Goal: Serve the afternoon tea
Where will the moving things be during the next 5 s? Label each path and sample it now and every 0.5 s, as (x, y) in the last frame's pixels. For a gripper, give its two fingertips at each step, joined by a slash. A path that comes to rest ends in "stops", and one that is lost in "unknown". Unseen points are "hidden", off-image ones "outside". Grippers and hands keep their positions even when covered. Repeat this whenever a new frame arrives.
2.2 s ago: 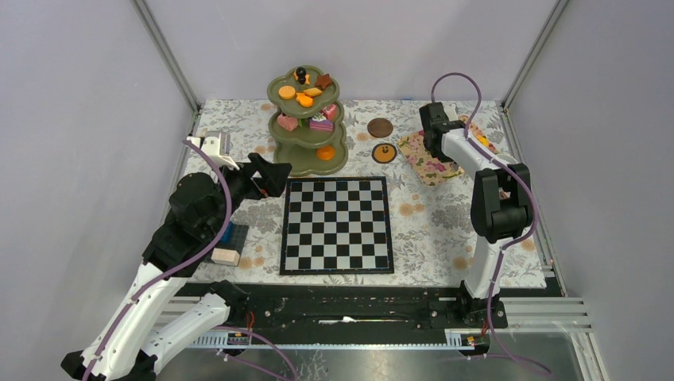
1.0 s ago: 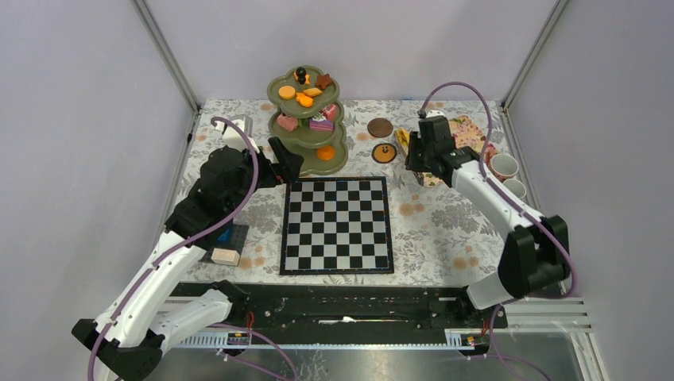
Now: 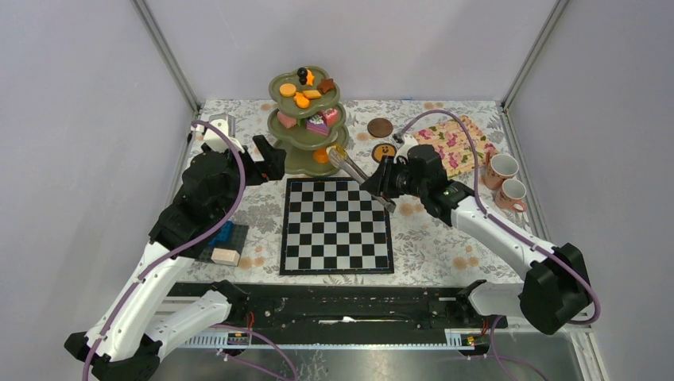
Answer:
yellow round pastry: (337, 154) (303, 173) (279, 157) hidden hidden (298, 155) stops
metal tongs: (361, 180) (333, 196) (303, 177) hidden hidden hidden (320, 189) (359, 192) (401, 184) (422, 181) (437, 175)
robot's left gripper: (250, 154)/(283, 150) (248, 153)/(282, 150) (237, 154)/(272, 151) (235, 163)/(270, 161) (233, 165)/(268, 163) (237, 166)/(272, 165) (245, 163)/(279, 162) (247, 162)/(281, 160) (251, 162)/(284, 160) (252, 157)/(286, 157) (255, 161)/(289, 163)
robot's right gripper: (363, 185)/(367, 185) (338, 203)/(342, 201) (300, 185)/(306, 182) (308, 180)/(313, 176) (308, 183)/(317, 176) (307, 179)/(318, 172) (317, 196)/(327, 189) (353, 210)/(362, 204) (409, 185)/(419, 186) (412, 185)/(422, 187) (440, 178)/(451, 182)

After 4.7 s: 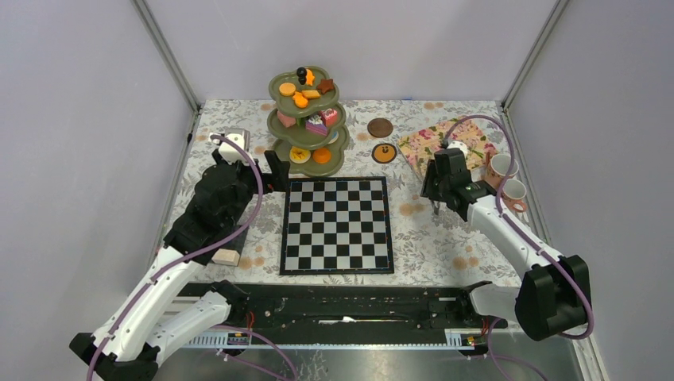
metal tongs: (431, 182) (443, 169) (448, 168) (450, 168) (455, 164) (460, 159) stops
floral tray: (448, 149) (448, 149) (448, 149) (448, 149) (454, 146) (464, 142) stops
robot's right gripper: (425, 188)/(435, 190) (443, 165)/(454, 169) (431, 170)/(452, 179) (417, 161)/(438, 167) (400, 174)/(415, 178) (411, 151)/(426, 155) (385, 139)/(398, 141) (376, 140)/(395, 140) (379, 151)/(396, 150) (374, 142)/(397, 142) (386, 127)/(403, 132)

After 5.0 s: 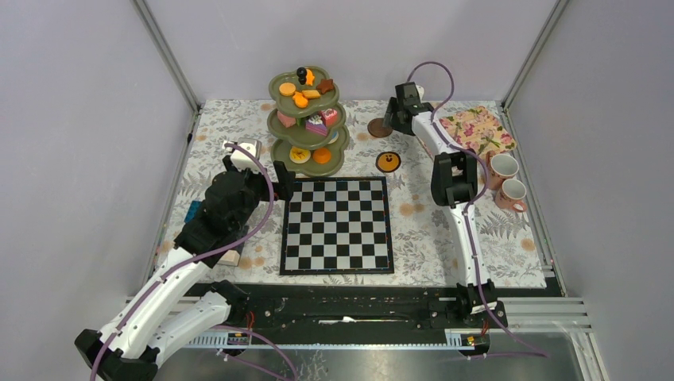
brown round coaster: (380, 127) (381, 129) (385, 133) (392, 139) (387, 137) stops
robot's left gripper: (261, 168)/(293, 172) (262, 168)/(294, 172) (262, 168)/(294, 172) (262, 168)/(294, 172) (262, 168)/(294, 172) (262, 169)/(294, 172) (263, 150)/(296, 153) (276, 139)/(307, 146) (277, 151)/(308, 159) (279, 153)/(309, 161) (282, 154)/(312, 162)
robot's right gripper: (386, 127)/(403, 132) (385, 132)/(402, 132) (391, 138)/(406, 138) (390, 143)/(405, 142) (384, 141)/(400, 142) (382, 137)/(400, 140) (399, 110)/(425, 115) (482, 145)/(507, 159) (488, 151)/(506, 161) (485, 163)/(497, 168) (490, 165)/(492, 166)

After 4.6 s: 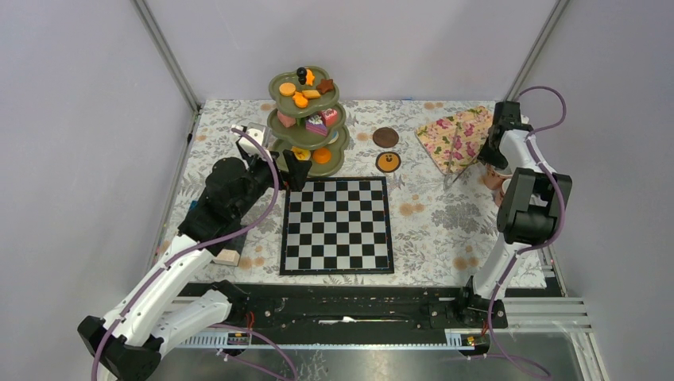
tall pink mug: (500, 169) (501, 166) (501, 163) (486, 149) (431, 132) (406, 129) (395, 131) (390, 131) (387, 128) stops
robot's right gripper: (486, 164)/(496, 168) (491, 164)/(492, 165) (492, 153)/(493, 154) (485, 138)/(486, 139) (416, 122)/(418, 123) (385, 111)/(387, 111) (381, 124)/(382, 124) (380, 125)/(381, 125) (378, 123)/(380, 123) (371, 121)/(381, 120) (369, 112)/(390, 109)

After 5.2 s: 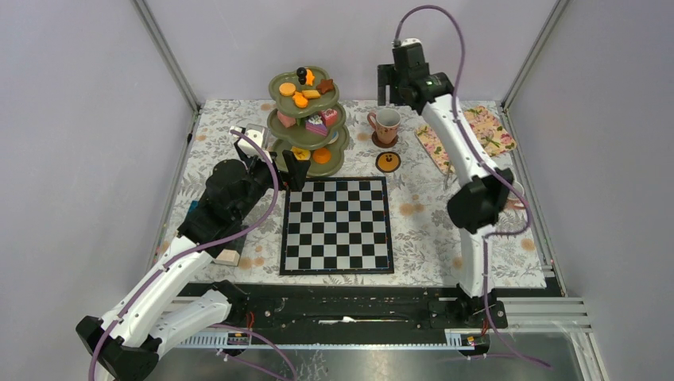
small pink mug: (511, 195) hidden hidden hidden (511, 195) (511, 195) (509, 194) (501, 191) (448, 163) (405, 155) (394, 154)
robot's left gripper: (277, 153)/(309, 160) (279, 154)/(310, 161) (280, 155)/(311, 163) (280, 155)/(311, 163) (282, 156)/(313, 163) (287, 159)/(317, 166) (289, 152)/(319, 159) (290, 148)/(320, 154) (284, 153)/(314, 159) (271, 157)/(302, 162) (270, 161)/(301, 166)
robot's right gripper: (384, 99)/(410, 98) (467, 153)/(496, 161) (506, 177)/(522, 190) (498, 190)/(509, 199) (495, 194)/(502, 199) (498, 173)/(516, 188) (493, 187)/(504, 195) (495, 188)/(495, 188) (438, 158)/(438, 158) (393, 151)/(393, 151) (385, 145)/(385, 145)

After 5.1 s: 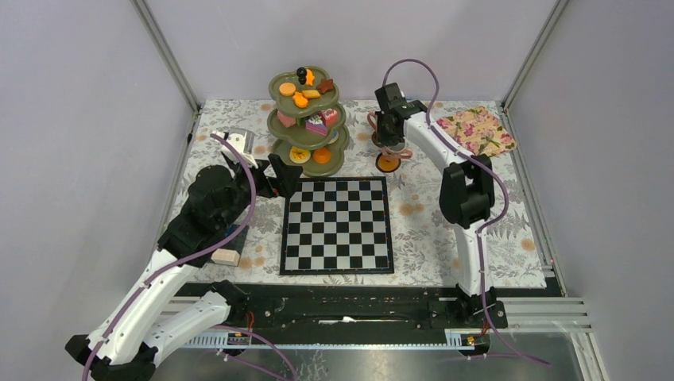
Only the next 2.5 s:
robot's left gripper: (270, 161)/(301, 166) (268, 161)/(300, 166) (266, 163)/(297, 167) (258, 156)/(291, 159) (235, 136)/(271, 135) (210, 129)/(246, 124)
robot's right gripper: (384, 145)/(384, 145) (382, 151)/(382, 151) (375, 148)/(386, 147) (395, 141)/(427, 139) (465, 158)/(502, 157) (484, 160)/(522, 161)

